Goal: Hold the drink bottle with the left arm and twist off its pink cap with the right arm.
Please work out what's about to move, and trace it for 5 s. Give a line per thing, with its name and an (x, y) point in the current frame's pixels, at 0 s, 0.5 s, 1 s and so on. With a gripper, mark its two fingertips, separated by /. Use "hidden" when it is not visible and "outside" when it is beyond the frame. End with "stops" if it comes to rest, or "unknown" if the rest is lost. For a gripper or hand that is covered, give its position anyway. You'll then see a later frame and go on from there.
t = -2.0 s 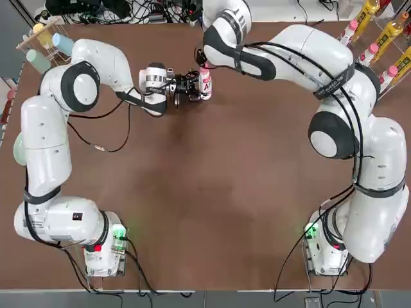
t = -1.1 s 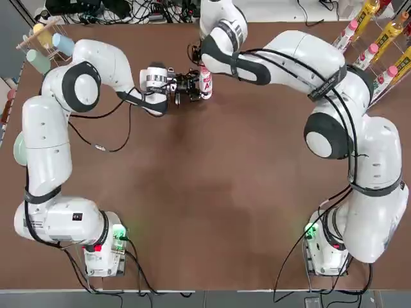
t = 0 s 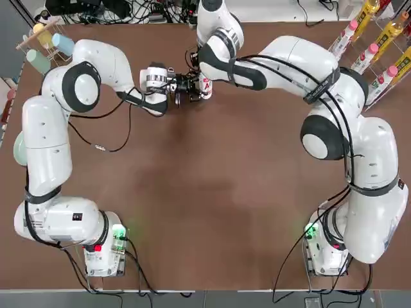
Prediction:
right gripper: (203, 71)/(207, 63) (203, 71)/(207, 63) (203, 71)/(207, 63) (203, 71)/(207, 63) (203, 71)/(207, 63) (203, 71)/(207, 63) (203, 71)/(207, 64) (203, 71)/(207, 63) (203, 69)/(207, 62) (204, 66)/(207, 58) (222, 54)/(226, 46)

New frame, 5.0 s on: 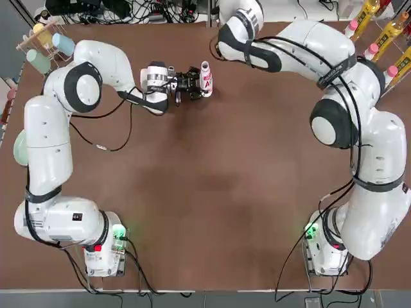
left gripper: (207, 81)/(207, 92) (207, 81)/(207, 92) (207, 81)/(207, 92) (207, 81)/(207, 92) (207, 80)/(207, 93) (207, 79)/(206, 93) (206, 78)/(206, 94) (206, 77)/(205, 94) (204, 75)/(204, 95) (200, 76)/(200, 97) (189, 70)/(190, 88)
right gripper: (222, 54)/(226, 46) (228, 64)/(232, 56) (234, 74)/(238, 67) (240, 85)/(245, 77) (243, 64)/(249, 54) (254, 42)/(259, 31) (270, 19)/(275, 9) outside outside outside outside

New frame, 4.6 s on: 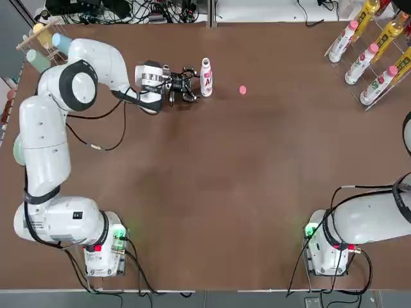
left gripper: (200, 76)/(199, 97) (187, 68)/(187, 86) (174, 61)/(176, 75) (161, 53)/(164, 64) (147, 42)/(148, 52) outside outside outside outside outside outside

